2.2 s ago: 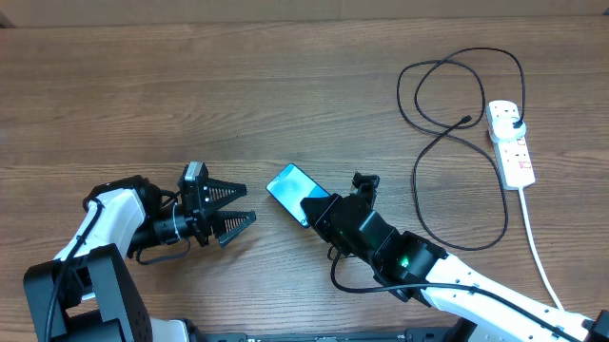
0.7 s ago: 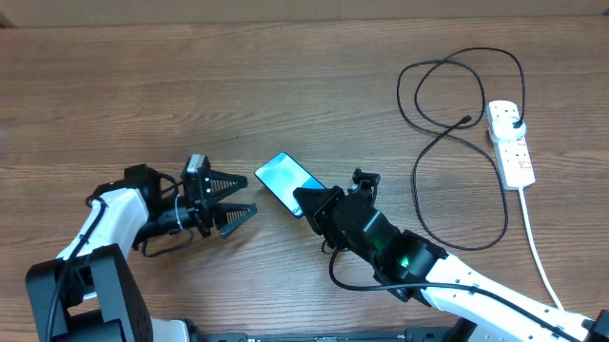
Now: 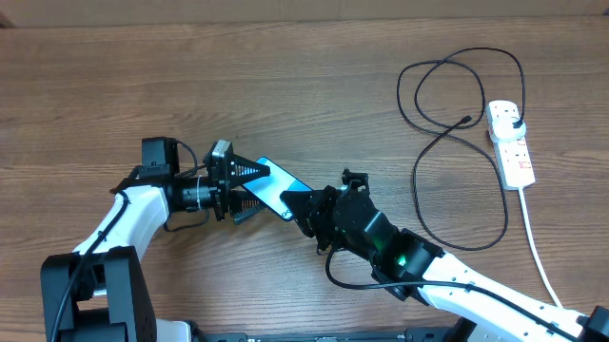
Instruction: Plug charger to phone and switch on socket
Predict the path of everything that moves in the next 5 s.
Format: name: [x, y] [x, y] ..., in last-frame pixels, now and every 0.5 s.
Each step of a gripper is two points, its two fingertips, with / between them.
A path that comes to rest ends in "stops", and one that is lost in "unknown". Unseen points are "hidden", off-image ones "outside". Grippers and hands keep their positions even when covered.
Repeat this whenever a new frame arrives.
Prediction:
Galaxy smartphone: [278, 189] [285, 184] [294, 177] [294, 175] [291, 176] [289, 174] [286, 175] [284, 175] [283, 185] [287, 194] [290, 195]
robot's left gripper: [271, 200]/[269, 170] [275, 199]/[274, 171] [276, 199]/[277, 169] [286, 186]/[288, 159] [289, 180]/[291, 163] [289, 175]/[290, 170] [289, 174]/[289, 171] [285, 171]/[286, 170] [283, 184]/[283, 183] [288, 193]/[289, 192] [290, 193]/[290, 193]
robot's right gripper: [285, 198]/[285, 198] [289, 195]/[289, 195] [301, 185]/[301, 185] [299, 188]/[299, 188] [294, 187]/[294, 187] [293, 185]/[293, 185] [293, 186]/[294, 190] [293, 195]/[297, 211] [310, 207]/[317, 226] [332, 209]/[349, 239] [338, 210]/[360, 247]

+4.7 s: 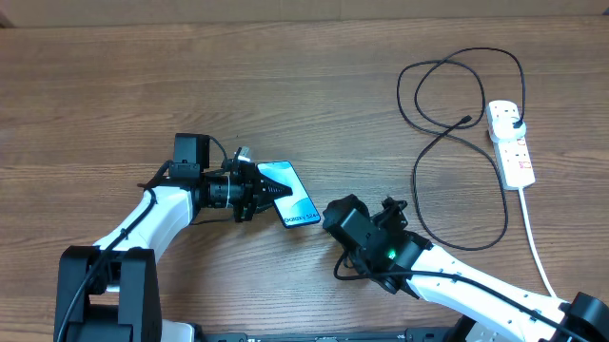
black charger cable: [459, 136] [459, 136] [459, 136] [459, 136] [459, 136] [459, 137] [458, 139] [452, 144] [446, 147] stops
robot's right gripper: [335, 207]/[357, 244] [339, 212]/[363, 249] [350, 205]/[381, 237] [398, 172]/[426, 200] [432, 151]/[447, 173] [421, 149]/[433, 165] [419, 162]/[419, 162] [391, 189]/[392, 189] [365, 202]/[368, 204] [353, 194]/[386, 205] [350, 182]/[390, 198]

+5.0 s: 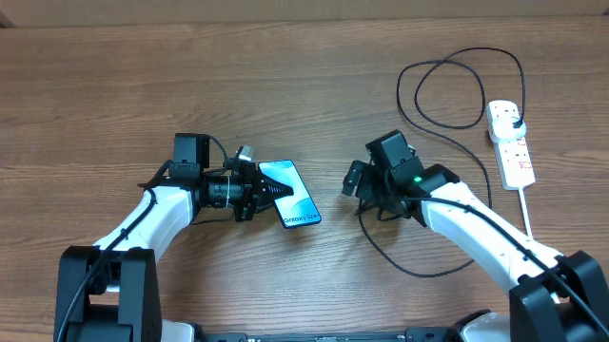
Galaxy smartphone: [290, 195] [290, 195] [288, 190] [286, 186] [285, 184] [283, 170] [281, 156] [277, 157] [274, 157] [266, 155] [255, 151]
robot's left gripper: [291, 193]/[291, 192] [291, 193]/[291, 192] [287, 184]/[287, 184] [287, 184]/[287, 184] [287, 184]/[287, 184] [287, 164]/[287, 164] [283, 155]/[283, 155] [275, 157]/[275, 157] [275, 157]/[275, 157] [275, 157]/[275, 157] [245, 145]/[245, 144]
robot's right gripper: [350, 182]/[390, 198] [365, 164]/[397, 180] [360, 166]/[388, 176] [366, 174]/[382, 180] [369, 178]/[369, 178] [377, 189]/[377, 189] [355, 225]/[355, 225] [356, 228]/[356, 228] [358, 231]/[359, 231] [342, 225]/[368, 226] [344, 225]/[362, 224]

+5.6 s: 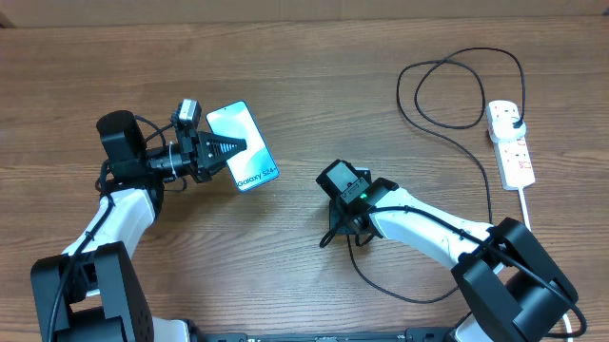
Galaxy smartphone: [243, 146] [253, 149] [263, 151] [269, 153] [271, 152] [276, 158] stops
black charger cable: [441, 157] [435, 159] [430, 162] [425, 164] stops
robot's left gripper: [245, 145]/[245, 144] [258, 149]/[258, 149] [271, 152]/[271, 152] [271, 152]/[271, 152] [274, 152]/[274, 152] [278, 157]/[278, 157] stops
robot's right gripper: [348, 222]/[348, 222] [348, 226]/[348, 226] [328, 234]/[328, 234] [310, 258]/[310, 258] [300, 250]/[300, 250] stops

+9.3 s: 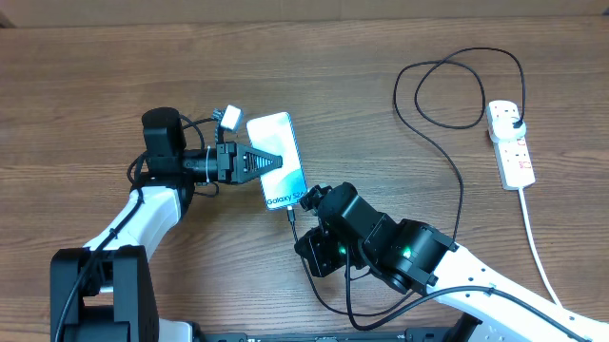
robot's right gripper: [300, 248]/[300, 248] [297, 247]/[297, 247] [299, 247]/[299, 247] [300, 248]/[300, 248] [300, 247]/[300, 247] [297, 247]/[298, 247] [294, 247]/[294, 247] [293, 247]/[293, 247] [299, 243]/[299, 243] [295, 229]/[295, 229] [292, 230]/[299, 226]

